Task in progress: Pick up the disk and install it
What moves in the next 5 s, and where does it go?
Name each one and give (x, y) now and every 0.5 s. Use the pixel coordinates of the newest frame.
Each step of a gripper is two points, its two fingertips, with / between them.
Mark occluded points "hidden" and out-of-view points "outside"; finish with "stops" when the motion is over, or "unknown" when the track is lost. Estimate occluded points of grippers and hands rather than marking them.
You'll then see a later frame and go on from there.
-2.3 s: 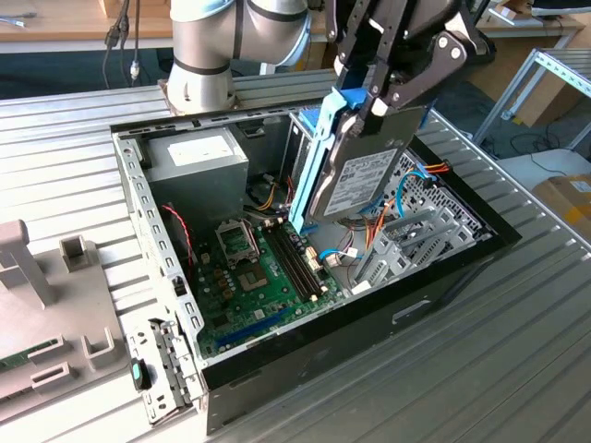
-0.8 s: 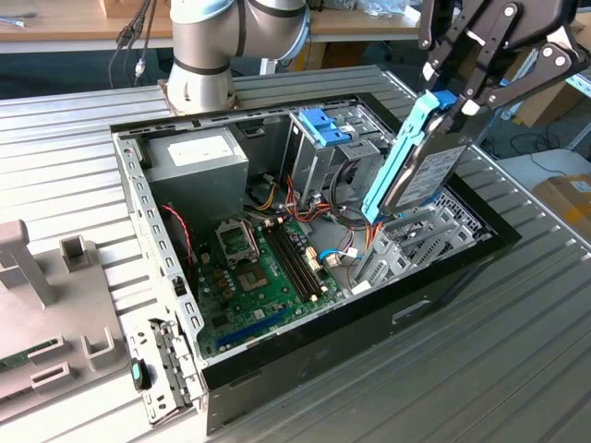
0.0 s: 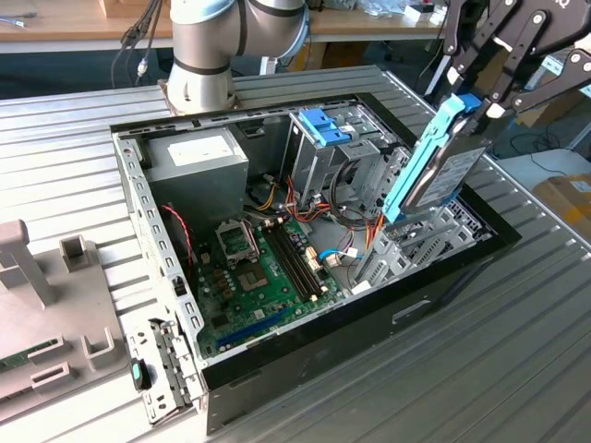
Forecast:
hard disk in blue caddy: (440, 156) (452, 158) (450, 164) (448, 168) (446, 172) (444, 174) (442, 177) (441, 179) (439, 182) (437, 185) (435, 188)
gripper: (453, 110)/(473, 128) (467, 110)/(487, 128) (466, 115)/(485, 133) (461, 123)/(480, 141) (460, 127)/(479, 145) (458, 131)/(476, 148) (455, 135)/(474, 152) (452, 136)/(471, 154) (451, 140)/(468, 157) (448, 142)/(465, 159) (445, 147)/(462, 164)

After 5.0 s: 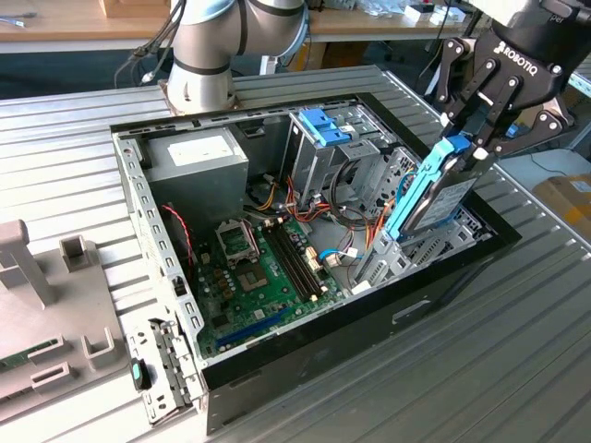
hard disk in blue caddy: (435, 188) (431, 194) (428, 200) (424, 206) (420, 214) (415, 221) (411, 229) (405, 238) (400, 247) stops
gripper: (445, 147)/(462, 164) (443, 151)/(459, 168) (439, 158)/(455, 175) (433, 169)/(449, 186) (429, 180)/(444, 197) (424, 191)/(439, 208) (422, 195)/(437, 211) (420, 193)/(439, 214) (425, 191)/(443, 212) (429, 189)/(448, 210) (430, 189)/(448, 210)

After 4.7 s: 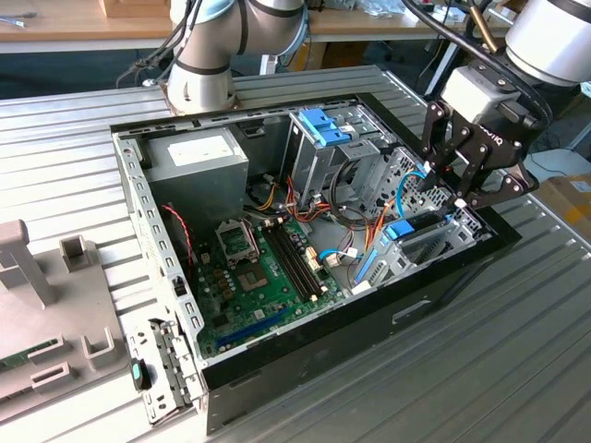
gripper: (429, 189)/(448, 210) (430, 188)/(449, 209) (425, 183)/(443, 203) (425, 183)/(443, 203) (425, 183)/(443, 203) (425, 183)/(443, 203) (425, 181)/(443, 200) (426, 177)/(445, 196) (427, 176)/(446, 195) stops

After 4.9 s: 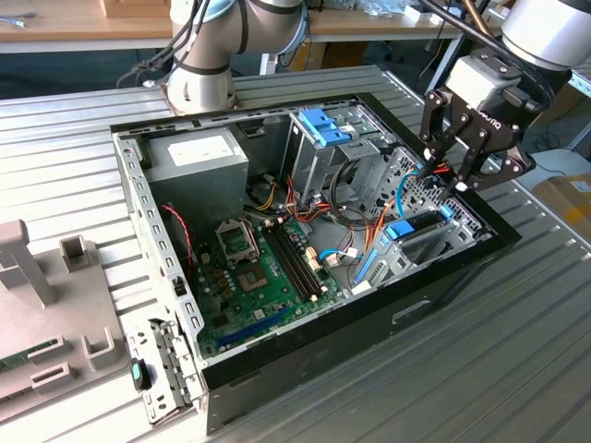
gripper: (430, 175)/(449, 194) (432, 175)/(452, 193) (432, 175)/(452, 193) (432, 175)/(452, 193) (438, 173)/(458, 191) (438, 173)/(459, 190) (447, 170)/(468, 186) (450, 168)/(472, 184) stops

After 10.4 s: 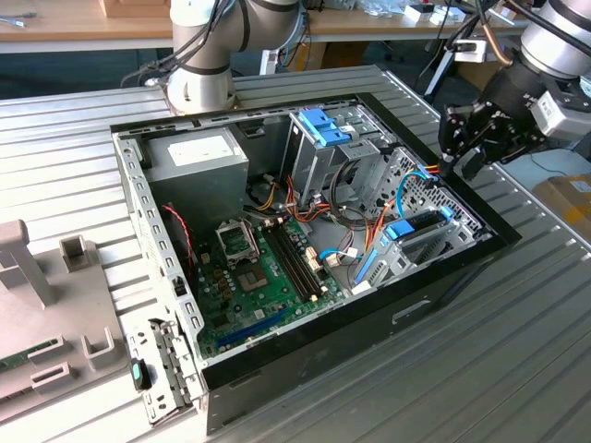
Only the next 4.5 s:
gripper: (446, 169)/(469, 173) (444, 168)/(466, 171) (444, 167)/(466, 171) (447, 168)/(463, 171) (450, 169)/(460, 171) stops

